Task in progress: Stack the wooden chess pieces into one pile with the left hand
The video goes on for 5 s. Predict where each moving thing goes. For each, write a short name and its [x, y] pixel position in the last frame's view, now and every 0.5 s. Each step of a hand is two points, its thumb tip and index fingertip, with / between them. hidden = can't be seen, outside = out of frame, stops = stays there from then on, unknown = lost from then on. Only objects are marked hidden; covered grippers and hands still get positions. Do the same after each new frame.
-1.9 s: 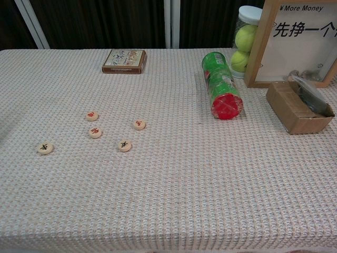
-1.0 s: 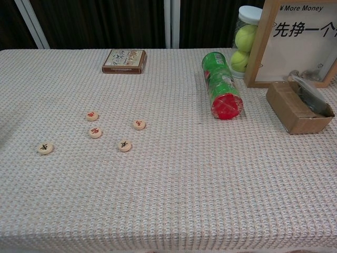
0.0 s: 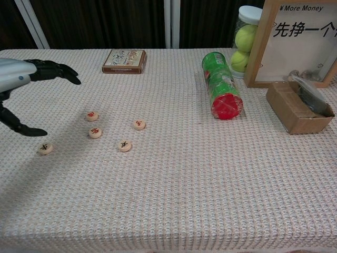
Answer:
wooden chess piece with red character: [95, 133] [95, 133] [95, 133] [96, 131] [94, 130] [92, 111] [92, 113] stops
left robot hand: [46, 133]/[80, 83] [86, 138]/[112, 105] [91, 143]/[105, 124] [94, 138]/[103, 129] [92, 136]/[99, 126] [91, 118]/[97, 109] [90, 119]/[97, 110] [88, 117]/[98, 108] [89, 118]/[99, 109] [88, 117]/[97, 109] [78, 116]/[97, 96]

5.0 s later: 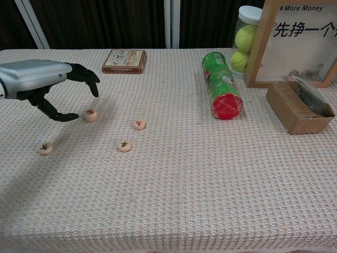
wooden chess piece with black character: [45, 148] [45, 148] [45, 148] [45, 148] [45, 148] [44, 145] [55, 116] [78, 105] [89, 109] [91, 110] [92, 111]
left robot hand: [78, 116]/[97, 96] [34, 145]/[56, 122] [36, 154]/[54, 134] [39, 157]/[52, 142] [43, 155]/[52, 143] [43, 152]/[50, 140] [54, 122]/[61, 111] [77, 111]/[83, 101] [88, 114]/[93, 105] [89, 115]/[96, 106] [89, 115]/[98, 104]

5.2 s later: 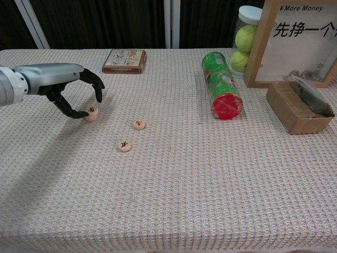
wooden chess piece with black character: [125, 146] [125, 146] [125, 146] [125, 146] [125, 146] [125, 147] [120, 139] [99, 115] [79, 97] [85, 103] [88, 106]
left robot hand: [88, 114]/[100, 102] [94, 126]/[112, 107] [101, 150]/[121, 132] [118, 153]/[134, 138] [119, 151]/[128, 140] [119, 151]/[127, 140] [113, 143]/[122, 132] [93, 120]/[101, 108] [74, 102]/[80, 91] [81, 108]/[86, 98] [83, 111]/[89, 101]

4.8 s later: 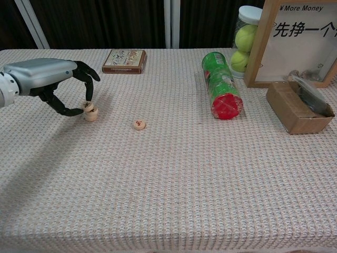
wooden chess piece with red character: [139, 124] [139, 124] [139, 124] [139, 124] [139, 124] [139, 124] [139, 124] [138, 125] [133, 115] [103, 103] [86, 101]
left robot hand: [83, 111]/[88, 100] [84, 112]/[90, 102] [84, 112]/[92, 102] [98, 114]/[110, 100] [116, 123]/[131, 106] [129, 131]/[142, 116] [134, 131]/[144, 119] [136, 131]/[143, 121] [130, 122]/[137, 111] [101, 109]/[107, 99] [84, 108]/[91, 98]

